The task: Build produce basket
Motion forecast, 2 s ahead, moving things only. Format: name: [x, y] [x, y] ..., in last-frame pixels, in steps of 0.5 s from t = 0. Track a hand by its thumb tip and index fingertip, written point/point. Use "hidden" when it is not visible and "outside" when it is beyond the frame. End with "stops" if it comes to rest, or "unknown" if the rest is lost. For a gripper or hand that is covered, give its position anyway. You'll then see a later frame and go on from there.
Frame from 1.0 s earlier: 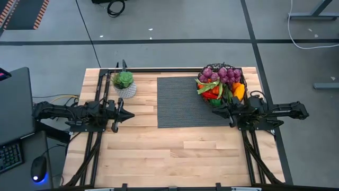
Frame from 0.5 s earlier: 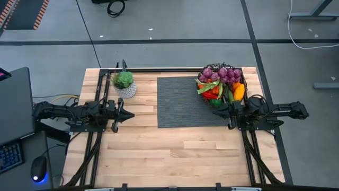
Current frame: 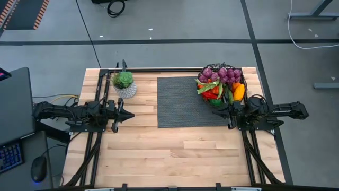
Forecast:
human hand: outside outside [29, 170]/[42, 156] [28, 172]/[37, 159] [28, 173]/[34, 161]

